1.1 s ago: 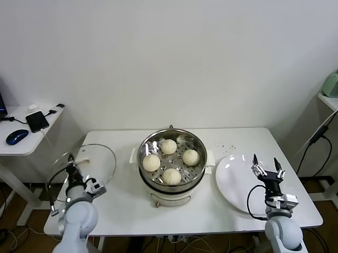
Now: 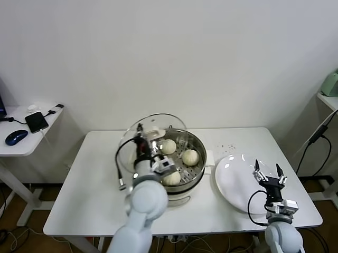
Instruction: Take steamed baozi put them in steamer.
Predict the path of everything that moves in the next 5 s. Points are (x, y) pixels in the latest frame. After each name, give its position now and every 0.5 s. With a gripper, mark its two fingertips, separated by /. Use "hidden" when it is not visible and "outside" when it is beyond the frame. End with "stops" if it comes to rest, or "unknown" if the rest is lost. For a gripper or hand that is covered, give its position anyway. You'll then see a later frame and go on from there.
glass lid with white handle: (153, 144) (163, 149) (172, 153) (171, 155) stops
robot's left gripper: (139, 123)/(141, 125) (159, 126)/(160, 128) (165, 130)/(166, 132) (167, 133)/(167, 135) (167, 135)/(167, 137) (168, 134)/(169, 138) (171, 131)/(173, 145) (164, 132)/(169, 148) (144, 135)/(153, 151) (116, 150)/(136, 161) (105, 180)/(128, 184)
robot's right gripper: (276, 166)/(255, 162) (274, 167)/(254, 162) (276, 167)/(255, 163) (276, 167)/(255, 163) (276, 168)/(255, 164) (276, 168)/(255, 164) (275, 168)/(255, 164) (273, 168)/(253, 164) (262, 171)/(243, 169) (243, 182)/(224, 181) (240, 191)/(220, 191)

